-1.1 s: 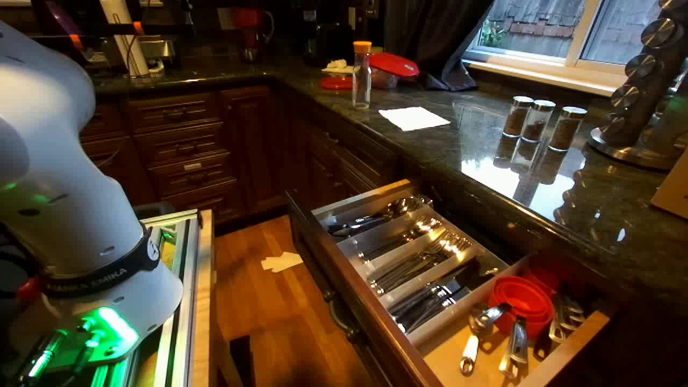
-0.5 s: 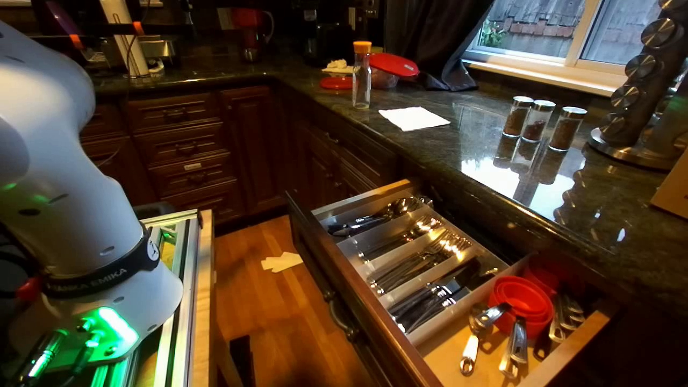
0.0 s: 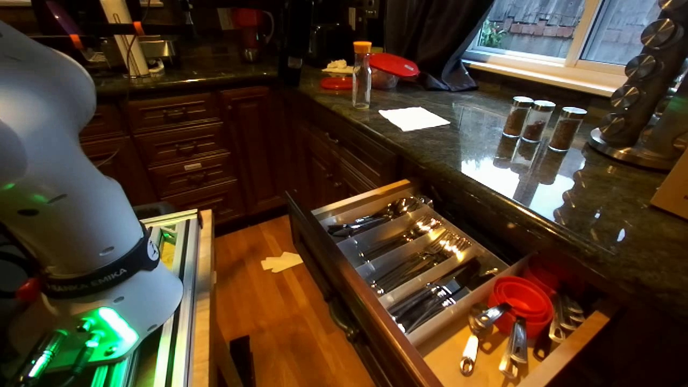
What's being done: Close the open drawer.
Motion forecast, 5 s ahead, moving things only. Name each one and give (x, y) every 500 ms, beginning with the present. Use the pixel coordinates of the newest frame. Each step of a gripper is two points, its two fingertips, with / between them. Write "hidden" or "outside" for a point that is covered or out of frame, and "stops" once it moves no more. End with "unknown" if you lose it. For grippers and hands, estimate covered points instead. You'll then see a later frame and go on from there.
wooden cutlery drawer: (435, 283) (435, 283) (435, 283) (435, 283) (435, 283) (439, 282) (451, 279) (463, 276) (479, 272) (490, 268) (499, 265)
black two-finger gripper: (275, 73)/(291, 86) (267, 151)/(288, 169) (269, 174)/(292, 196) (280, 191)/(305, 218) (299, 223)/(330, 260) (314, 248)/(349, 289) (335, 254)/(371, 295) (355, 261)/(393, 301) (372, 259)/(412, 297) (376, 243)/(415, 280) (388, 237)/(426, 272)

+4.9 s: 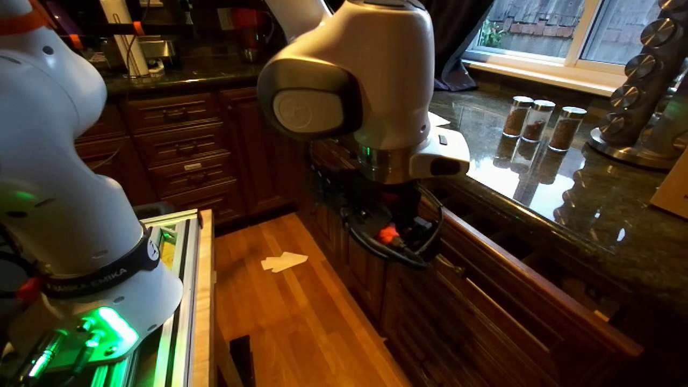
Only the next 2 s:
black two-finger gripper: (382, 240)/(420, 275) (412, 227)/(450, 261) (427, 221)/(464, 254) (396, 196)/(433, 226) (377, 157)/(412, 183)

